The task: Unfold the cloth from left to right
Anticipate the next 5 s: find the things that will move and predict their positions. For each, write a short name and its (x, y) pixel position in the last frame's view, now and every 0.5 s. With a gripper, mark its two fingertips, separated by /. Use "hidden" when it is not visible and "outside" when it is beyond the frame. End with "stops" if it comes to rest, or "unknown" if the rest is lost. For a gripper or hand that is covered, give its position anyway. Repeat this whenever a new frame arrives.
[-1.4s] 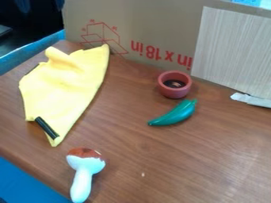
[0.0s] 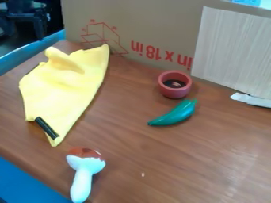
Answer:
yellow cloth: (63, 88) (63, 88) (63, 88) (63, 88) (62, 88) (62, 88) (62, 87) (61, 85) (63, 84) (65, 87) (74, 87)
black robot gripper: (10, 37)/(42, 38) (10, 52)/(39, 54) (15, 59)/(42, 61) (21, 64)/(47, 65) (19, 67)/(44, 68) (17, 69)/(40, 69) (23, 64)/(40, 64) (30, 59)/(40, 58) (46, 51)/(53, 50) (78, 50)/(85, 49) (107, 43)/(114, 42)

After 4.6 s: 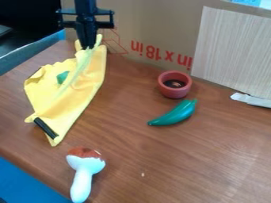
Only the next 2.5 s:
yellow cloth: (66, 88) (76, 88) (85, 92) (94, 97) (97, 97) (98, 97)
black robot gripper: (85, 49)/(91, 48) (111, 46)/(119, 45) (131, 60)/(142, 59) (151, 73)/(166, 73) (148, 58)/(173, 57) (140, 41)/(175, 38)

